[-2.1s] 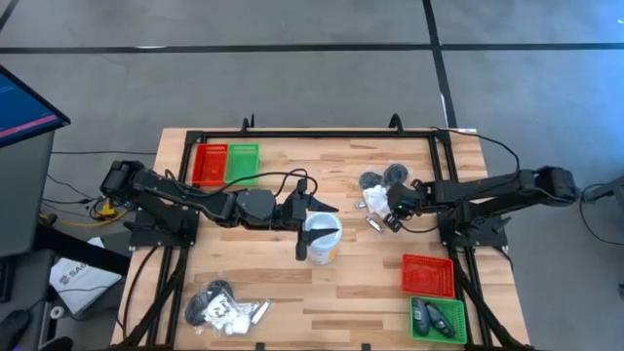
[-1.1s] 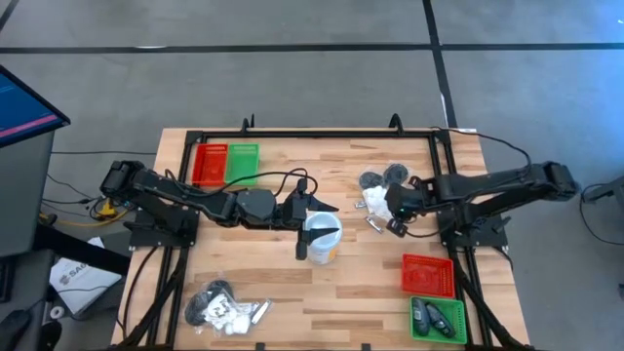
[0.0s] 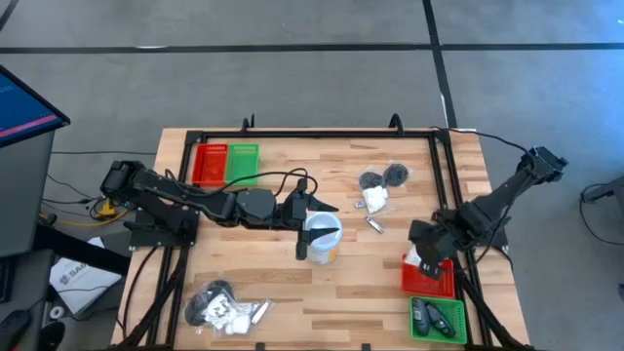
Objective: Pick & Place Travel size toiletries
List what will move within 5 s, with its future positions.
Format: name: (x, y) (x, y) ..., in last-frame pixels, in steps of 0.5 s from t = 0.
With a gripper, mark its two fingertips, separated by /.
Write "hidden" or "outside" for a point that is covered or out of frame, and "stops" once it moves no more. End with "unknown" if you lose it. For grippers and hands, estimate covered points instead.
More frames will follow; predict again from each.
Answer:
small clear bag of white toiletries: (416, 257) (430, 271) stops
robot's left gripper: (339, 210)/(340, 228) (339, 210)/(340, 228) (339, 210)/(340, 228) (339, 210)/(340, 228) (337, 213)/(338, 231) (304, 237)/(302, 255) (274, 261)/(274, 277) (252, 275)/(253, 290) (239, 285)/(240, 299) (234, 292)/(234, 306) (233, 294)/(232, 307)
robot's right gripper: (423, 253)/(423, 253) (437, 268)/(437, 268) (438, 272)/(438, 272) (437, 272)/(437, 272) (435, 276)/(437, 267) (423, 267)/(424, 258) (410, 253)/(412, 245) (396, 238)/(399, 229) (381, 234)/(384, 225) (378, 227)/(381, 219) (375, 229)/(378, 220)

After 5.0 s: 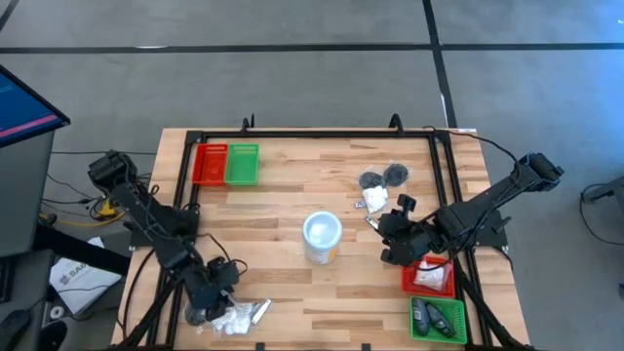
clear bag of labelled white tubes: (220, 309) (220, 309) (222, 310) (223, 308) (247, 286) (269, 266) (284, 251) (297, 234) (310, 231) (316, 229) (319, 227)
robot's left gripper: (233, 293)/(233, 306) (230, 289)/(230, 302) (230, 294)/(230, 297) (234, 296)/(234, 296) (249, 281)/(249, 281) (264, 267)/(264, 267) (273, 255)/(273, 255) (292, 239)/(292, 239) (303, 230)/(303, 230) (309, 228)/(309, 228) (311, 225)/(311, 225)
robot's right gripper: (375, 229)/(378, 220) (374, 229)/(376, 221) (373, 229)/(376, 221) (373, 230)/(376, 221) (373, 230)/(375, 221) (371, 230)/(374, 222) (357, 233)/(358, 224) (341, 223)/(342, 213) (334, 225)/(335, 215) (330, 218)/(330, 207) (328, 220)/(327, 210)

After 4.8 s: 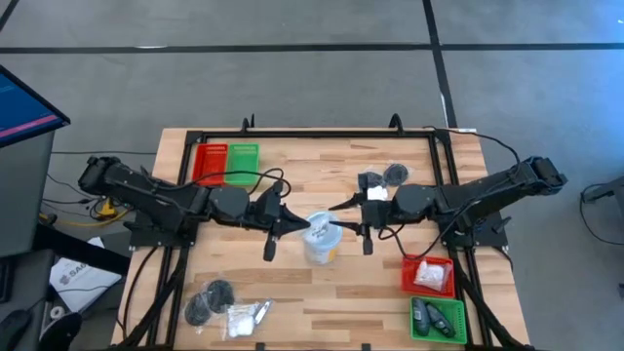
clear bag of labelled white tubes: (319, 227) (320, 226) (321, 223) (345, 224) (370, 225) (391, 244) (413, 262) (426, 273) stops
robot's left gripper: (311, 225)/(311, 225) (311, 225)/(311, 225) (312, 222)/(312, 222) (311, 211)/(311, 216) stops
robot's right gripper: (328, 221)/(328, 211) (327, 220)/(327, 211) (326, 215)/(326, 214) (339, 217)/(339, 217) (373, 223)/(373, 223) (398, 237)/(398, 237) (423, 257)/(423, 257) (432, 270)/(432, 270) (431, 274)/(431, 274) (434, 273)/(434, 272) (433, 274)/(439, 264)

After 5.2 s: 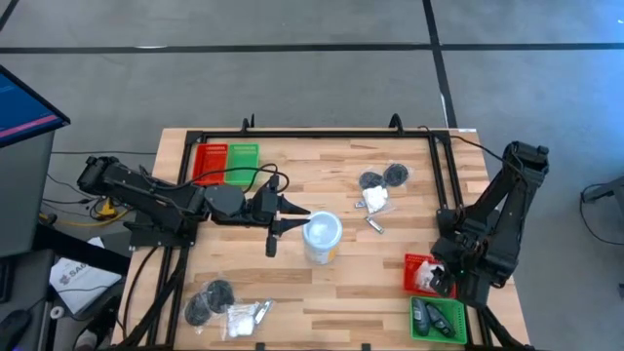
robot's right gripper: (432, 271)/(440, 259) (423, 246)/(429, 238) (401, 217)/(408, 211) (393, 211)/(398, 206) (389, 205)/(394, 201) (389, 207)/(394, 203) (388, 206)/(393, 201) (385, 207)/(390, 202) (388, 205)/(388, 204) (385, 204)/(385, 204) (392, 204)/(392, 204)

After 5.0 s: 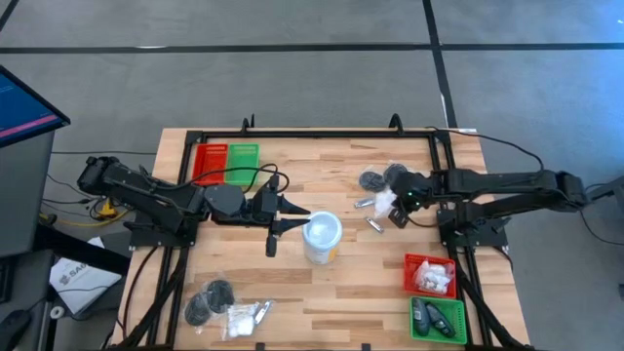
clear bag of white cotton balls: (385, 203) (396, 214) (410, 235) (423, 256) (424, 277) (424, 273) stops
robot's right gripper: (392, 204)/(392, 204) (403, 213)/(403, 213) (418, 234)/(418, 234) (433, 256)/(433, 256) (434, 276)/(434, 276) (436, 268)/(436, 268) (426, 270)/(426, 270) (420, 269)/(420, 269) (418, 267)/(419, 263) (419, 267)/(422, 254) (411, 256)/(414, 245)

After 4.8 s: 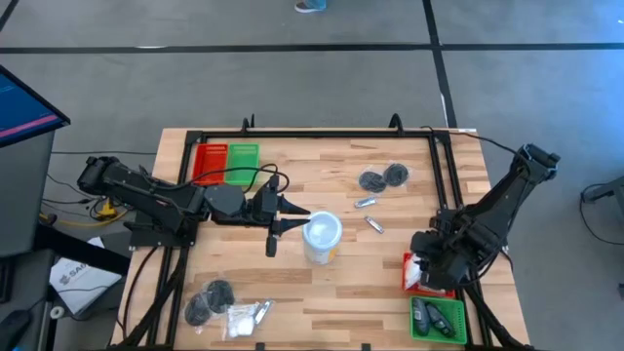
robot's left gripper: (311, 213)/(311, 219) (307, 234)/(306, 241) (290, 271)/(289, 276) (265, 298)/(264, 303) (251, 298)/(251, 302) (244, 300)/(244, 304) (244, 305)/(244, 309) (243, 307)/(243, 311) (241, 309)/(242, 314) (245, 303)/(246, 314) (242, 300)/(243, 309)
robot's right gripper: (415, 261)/(417, 249) (402, 255)/(404, 243) (388, 247)/(389, 236) (384, 244)/(385, 233) (382, 244)/(383, 234) (379, 238)/(381, 228) stops

